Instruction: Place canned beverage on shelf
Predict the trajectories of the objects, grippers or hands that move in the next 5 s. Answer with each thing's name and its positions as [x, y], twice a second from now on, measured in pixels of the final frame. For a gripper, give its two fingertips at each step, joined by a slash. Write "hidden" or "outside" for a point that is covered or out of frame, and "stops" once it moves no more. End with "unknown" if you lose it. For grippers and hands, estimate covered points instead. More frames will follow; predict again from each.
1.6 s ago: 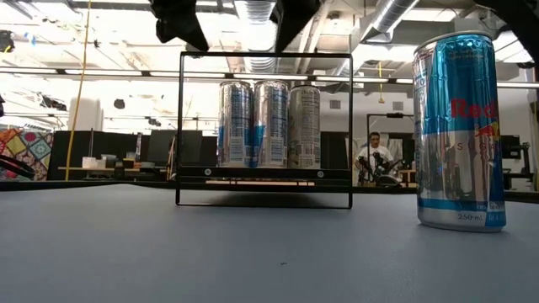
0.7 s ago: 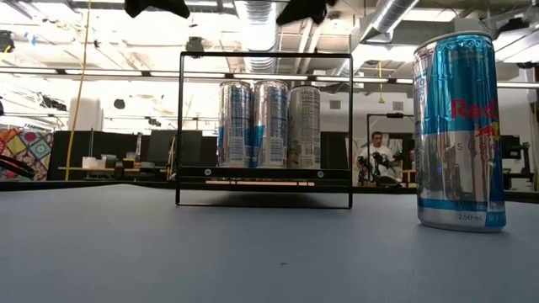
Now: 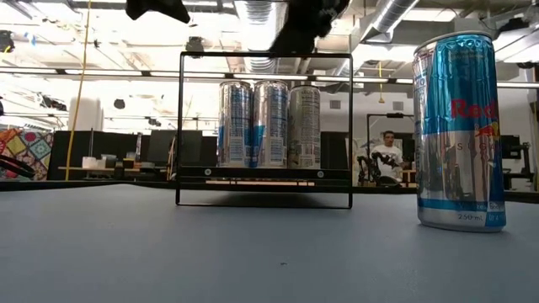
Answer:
robot's left gripper: [194, 17]/[194, 17] [194, 17]/[194, 17] [194, 17]/[194, 17] [194, 17]/[194, 17] [194, 17]/[194, 17] [218, 0]/outside [242, 12]/[242, 11] outside outside outside outside
robot's right gripper: [270, 52]/[270, 52] [273, 69]/[273, 69] [272, 75]/[272, 75] [272, 78]/[272, 78] [265, 73]/[265, 73] [312, 5]/[312, 5] outside outside outside/[414, 14] [525, 19]/[431, 35] [500, 44]/[413, 58]

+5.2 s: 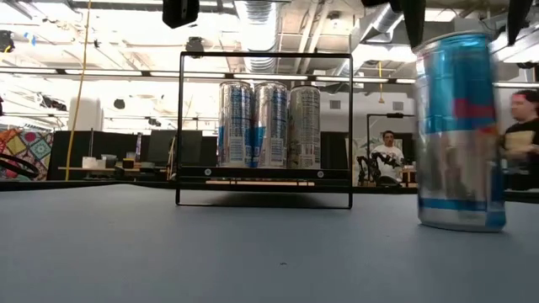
blue and silver Red Bull can: [460, 132] [467, 131] [471, 130] [460, 130] [417, 130] [390, 128] [405, 127] [419, 126] [419, 121] [406, 121] [393, 143]
robot's left gripper: outside outside outside outside outside [242, 4]/[242, 3] [244, 4]/[245, 3] [243, 8]/[244, 8] [242, 12]/[242, 11] stops
robot's right gripper: [501, 39]/[415, 54] [498, 50]/[413, 61] [494, 57]/[428, 68] [474, 59]/[422, 76] [396, 60]/[387, 82] [378, 60]/[382, 83] [407, 63]/[409, 81] [412, 72]/[415, 79] [417, 89]/[418, 86] [406, 93]/[412, 91] [383, 109]/[390, 110]

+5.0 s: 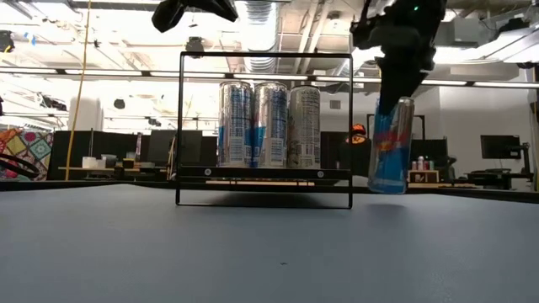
blue and silver Red Bull can: [392, 145] [383, 153] [379, 153] [380, 148] [380, 147] [377, 157] stops
robot's left gripper: [240, 14]/[241, 13] [243, 17]/[243, 16] [253, 18]/[261, 6] [254, 15]/outside [252, 20]/outside [253, 19]/outside outside stops
robot's right gripper: [382, 111]/[389, 111] [362, 126]/[372, 127] [363, 125]/[375, 126] [364, 109]/[375, 113] [363, 107]/[373, 111] [351, 89]/[363, 98] [413, 20]/[401, 39] [408, 70]/[393, 77] [389, 95]/[369, 94] [384, 123]/[361, 122] [377, 123]/[371, 124]

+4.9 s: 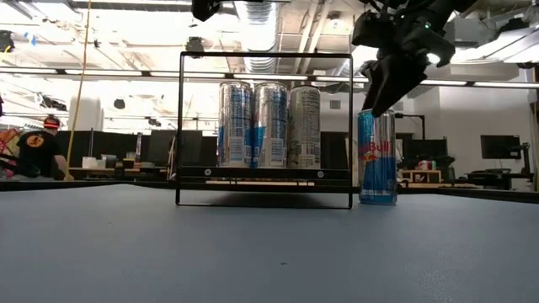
blue and silver Red Bull can: [377, 157] [377, 157] [377, 157] [377, 157] [381, 156] [384, 155] [389, 155] stops
robot's left gripper: outside outside outside [264, 1]/outside [263, 2]/outside [262, 5]/outside [261, 6]/outside [270, 13]/outside [335, 20]/outside [382, 65]/[393, 58] [389, 72]/[399, 66]
robot's right gripper: [380, 123]/[370, 125] [362, 110]/[359, 112] [369, 81]/[364, 84] [394, 108]/[363, 110] [385, 131]/[364, 128] [377, 124]/[371, 124] [364, 62]/[354, 69] [420, 34]/[398, 53] outside/[461, 3] outside outside

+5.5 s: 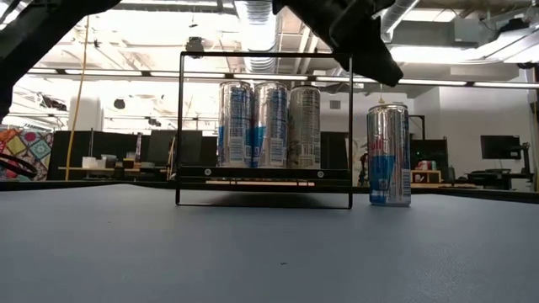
blue and silver Red Bull can: [389, 155] [389, 155] [389, 155] [389, 155] [391, 155] [386, 144] [353, 99] [342, 61] [347, 44] [330, 40] [312, 35]
robot's left gripper: [394, 78]/[400, 71] [390, 80]/[393, 74] [394, 94]/[393, 87] [396, 104]/[393, 97] [396, 117]/[395, 114] [392, 109]/[391, 105] [378, 67]/[380, 59] [339, 39]/[340, 24] [354, 20]/[349, 3] outside [315, 7]/[308, 1]
robot's right gripper: outside outside outside outside outside outside outside outside outside outside [447, 15]/[446, 28]

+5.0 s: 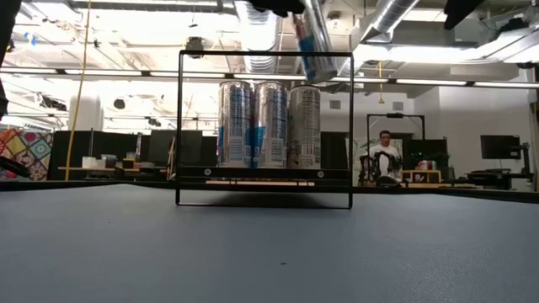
blue and silver Red Bull can: [312, 35] [339, 58] [327, 91] [319, 101] [312, 104] [309, 109] [312, 105] [315, 107] [317, 110] stops
robot's left gripper: [315, 7]/[308, 1] [338, 18]/[326, 13] [339, 51]/[325, 47] [330, 67]/[316, 66] [324, 71]/[309, 70] [322, 73]/[307, 70] [324, 73]/[308, 69] [327, 72]/[312, 69] [329, 76]/[315, 72] [328, 79]/[315, 75] [327, 85]/[314, 81]
robot's right gripper: [447, 15]/[446, 28] [445, 11]/[444, 26] [444, 10]/[444, 25] [437, 17]/[437, 29] [432, 23]/[434, 33] [433, 24]/[434, 33] [431, 23]/[433, 33] [431, 23]/[433, 33] [432, 23]/[433, 33] stops

